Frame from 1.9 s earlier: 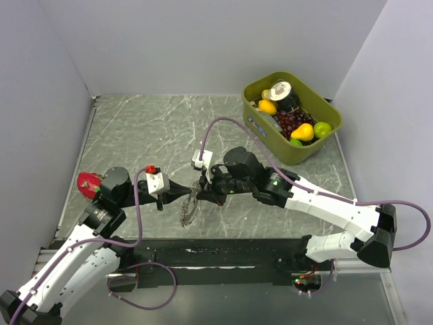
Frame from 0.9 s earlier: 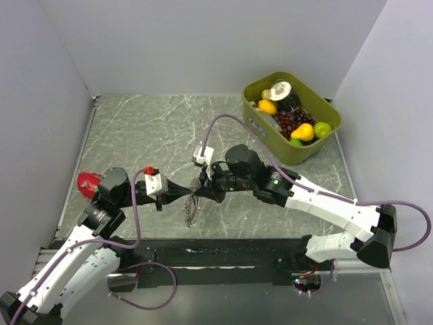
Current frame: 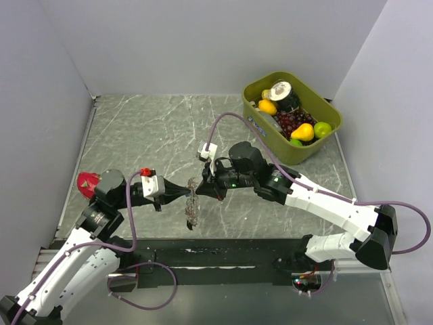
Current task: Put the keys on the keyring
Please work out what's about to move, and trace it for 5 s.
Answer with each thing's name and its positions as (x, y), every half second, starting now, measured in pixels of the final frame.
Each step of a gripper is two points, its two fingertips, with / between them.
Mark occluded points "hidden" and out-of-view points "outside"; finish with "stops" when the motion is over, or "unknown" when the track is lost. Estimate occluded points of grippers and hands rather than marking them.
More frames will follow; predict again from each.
large metal keyring with keys: (192, 202) (196, 203) (197, 205) (194, 207) (194, 207) (192, 207) (197, 203) (202, 205) stops
robot's left gripper: (190, 190)/(190, 190) (191, 190)/(191, 190) (194, 189)/(194, 189) (195, 189)/(195, 189) (196, 189)/(196, 189) (196, 189)/(196, 189) (196, 186)/(196, 187) (198, 171)/(198, 185) (202, 178)/(201, 190) (206, 185)/(205, 191) (205, 187)/(204, 190)
robot's right gripper: (196, 191)/(196, 191) (206, 195)/(213, 172) (200, 198)/(201, 178) (196, 190)/(197, 182) (197, 192)/(197, 180) (198, 189)/(198, 187) (198, 186)/(198, 186) (203, 187)/(203, 187) stops

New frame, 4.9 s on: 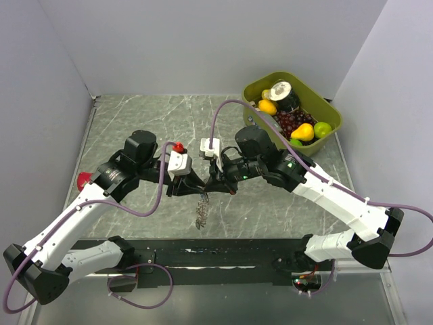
large metal keyring with keys: (202, 205) (202, 203) (203, 200) (205, 195) (208, 194) (204, 193) (204, 199) (204, 201) (205, 200) (208, 200) (209, 201)
robot's left gripper: (205, 186)/(205, 191) (205, 188)/(205, 188) (205, 186)/(205, 186) (203, 179)/(203, 179) (202, 178)/(202, 178) (203, 178)/(203, 179) (204, 160)/(205, 174) (206, 174)/(205, 184) (207, 178)/(206, 185) (208, 183)/(208, 183) (209, 186)/(209, 186)
robot's right gripper: (204, 189)/(204, 189) (205, 188)/(205, 188) (214, 183)/(217, 167) (207, 187)/(208, 171) (203, 181)/(203, 177) (204, 178)/(204, 178) (206, 184)/(206, 184) (209, 187)/(209, 187) (208, 185)/(208, 185) (208, 184)/(208, 184) (214, 185)/(216, 171)

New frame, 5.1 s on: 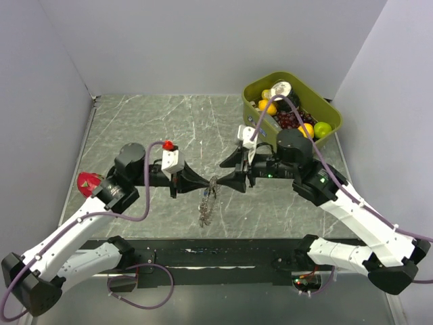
large metal keyring with keys: (208, 201) (206, 190) (208, 193) (204, 194) (205, 195) (205, 196) (206, 195) (211, 198) (214, 202) stops
robot's left gripper: (209, 184)/(209, 184) (206, 174)/(206, 174) (206, 173)/(206, 173) (206, 173)/(206, 173) (206, 174)/(206, 174) (206, 175)/(206, 175) (207, 175)/(207, 175) (206, 160)/(207, 180) (214, 178)/(213, 192) (218, 187)/(218, 187) (218, 186)/(218, 186)
robot's right gripper: (216, 181)/(219, 166) (212, 184)/(213, 171) (211, 177)/(211, 177) (209, 178)/(209, 178) (214, 184)/(216, 171) (211, 178)/(212, 167) (208, 176)/(208, 176) (212, 178)/(212, 178) (217, 187)/(217, 187) (218, 187)/(218, 187) (220, 187)/(221, 177)

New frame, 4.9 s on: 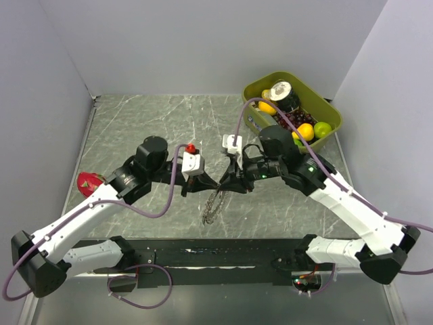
large metal keyring with keys: (214, 202) (211, 194) (214, 191) (214, 195) (214, 193) (209, 195) (208, 196) (221, 198) (214, 195) (231, 172) (224, 187)
robot's left gripper: (218, 186)/(218, 186) (212, 179)/(212, 179) (210, 176)/(210, 176) (212, 179)/(212, 179) (212, 178)/(212, 178) (212, 179)/(212, 179) (213, 181)/(213, 181) (213, 184)/(213, 184) (217, 180)/(217, 180) (231, 156)/(231, 156) (213, 188)/(220, 196)
robot's right gripper: (219, 188)/(219, 182) (221, 185)/(224, 169) (217, 184)/(218, 173) (216, 177)/(216, 177) (216, 179)/(216, 179) (215, 181)/(215, 181) (214, 183)/(214, 183) (216, 188)/(217, 177) (226, 192)/(235, 167) (227, 199)/(237, 176) (224, 202)/(233, 181)

